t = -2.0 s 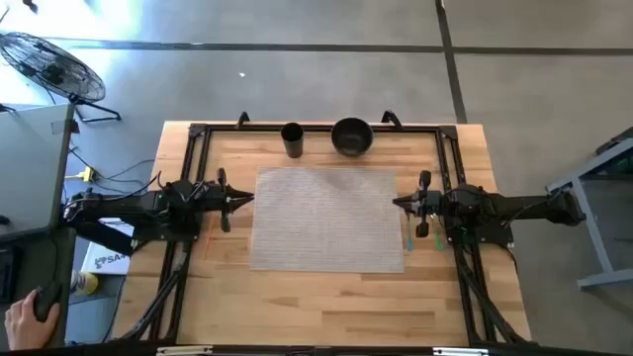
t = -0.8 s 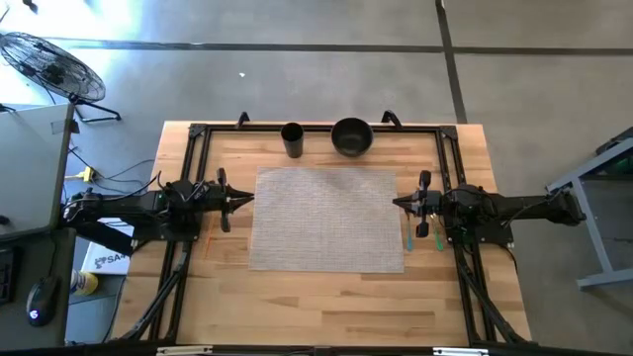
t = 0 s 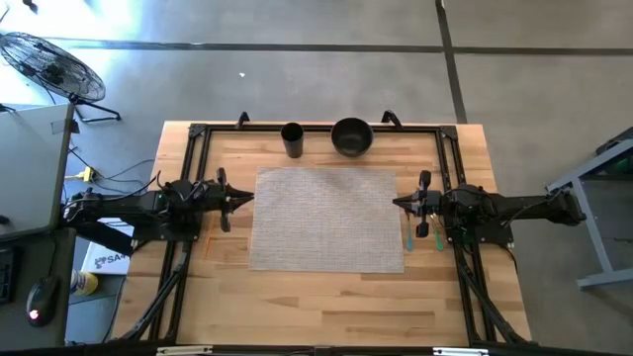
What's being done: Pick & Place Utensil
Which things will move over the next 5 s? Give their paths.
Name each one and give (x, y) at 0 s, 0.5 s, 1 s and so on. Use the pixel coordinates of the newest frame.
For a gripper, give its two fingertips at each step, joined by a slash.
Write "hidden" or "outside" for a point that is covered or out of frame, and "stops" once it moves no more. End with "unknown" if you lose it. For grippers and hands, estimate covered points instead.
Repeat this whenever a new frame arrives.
robot's left gripper: (254, 195)/(254, 198) (254, 197)/(254, 199) (254, 198)/(254, 200) (254, 196)/(254, 198) (252, 189)/(253, 191) (251, 186)/(252, 188) stops
robot's right gripper: (392, 202)/(392, 202) (392, 202)/(392, 202) (395, 198)/(395, 197) (398, 182)/(398, 182) (374, 172)/(375, 172) (343, 163)/(346, 157) (332, 152)/(338, 145) (330, 149)/(339, 142) (332, 154)/(339, 148) stops

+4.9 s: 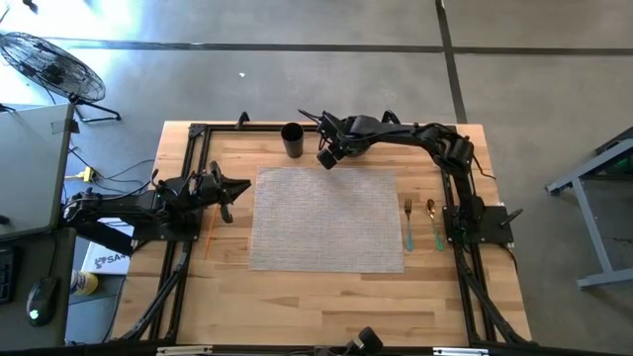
black bowl: (352, 137) (352, 137) (354, 138) (352, 143) (335, 179) (327, 195) (325, 200) stops
robot's right gripper: (336, 152)/(339, 149) (337, 151)/(339, 149) (336, 152)/(337, 152) (337, 155)/(338, 155) (322, 196)/(323, 195) (316, 223)/(316, 222) (318, 226)/(319, 225) (315, 229)/(316, 224) (301, 199)/(306, 186) (292, 160)/(307, 142) (295, 154)/(310, 137)

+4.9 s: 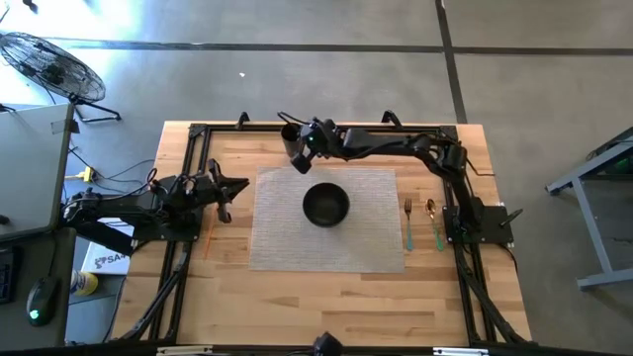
black cup: (293, 139) (291, 140) (290, 140) (289, 139) (289, 137) (302, 136) (335, 145) (368, 154) (385, 161) (384, 166) (382, 170)
robot's right gripper: (294, 154)/(309, 137) (291, 151)/(304, 133) (285, 148)/(297, 130) (281, 144)/(295, 127) (279, 140)/(292, 124) (288, 128)/(301, 112) (337, 138)/(354, 122) (368, 152)/(389, 141) (380, 162)/(401, 156) (375, 169)/(393, 160) (372, 172)/(394, 161)

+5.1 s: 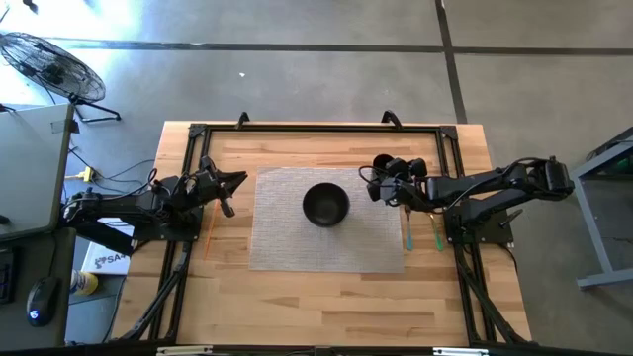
blue-handled fork: (408, 224) (408, 224) (408, 224) (408, 224) (408, 224) (410, 223) (413, 221) (378, 227) (339, 215) (334, 210) (331, 210)
robot's right gripper: (372, 172)/(394, 161) (373, 178)/(393, 166) (389, 188)/(409, 177) (402, 218)/(419, 216) (403, 219)/(410, 219) (407, 219)/(409, 219) (411, 215)/(411, 215) (374, 221)/(374, 221) (334, 211)/(334, 211) (329, 210)/(329, 209) (324, 209)/(324, 208)

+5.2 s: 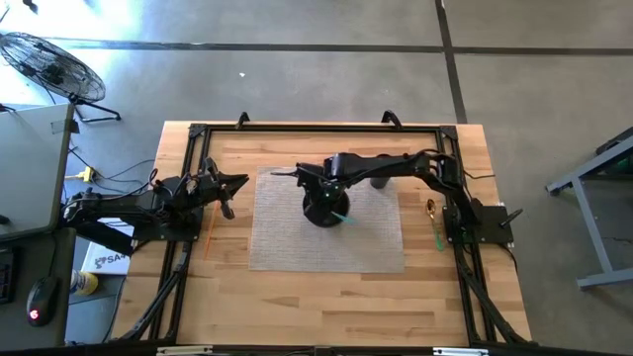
green-handled spoon: (435, 224) (435, 224) (435, 224) (435, 224) (435, 224) (435, 224) (433, 226) (425, 231) (419, 234) (416, 235) (412, 234)
robot's right gripper: (323, 209)/(325, 207) (334, 201)/(336, 197) (392, 213)/(396, 211) (426, 224)/(430, 222) (428, 225)/(433, 219) (434, 226)/(438, 220) (426, 230)/(430, 223) (420, 239)/(424, 233) (411, 239)/(415, 232) (410, 239)/(415, 233) (410, 237)/(411, 236)

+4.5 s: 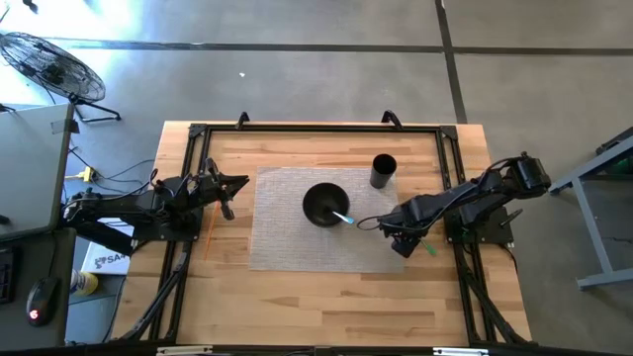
green-handled spoon: (416, 235) (412, 234) (408, 233) (399, 230) (374, 220) (345, 209) (337, 207) stops
robot's right gripper: (410, 239)/(415, 233) (410, 237)/(411, 236) (407, 230)/(407, 230) (399, 233)/(400, 233) (376, 217)/(376, 217) (341, 205)/(341, 205) (333, 206)/(333, 205) (330, 208)/(330, 206) (328, 206)/(329, 203) (308, 231)/(308, 230) (305, 242)/(305, 242)

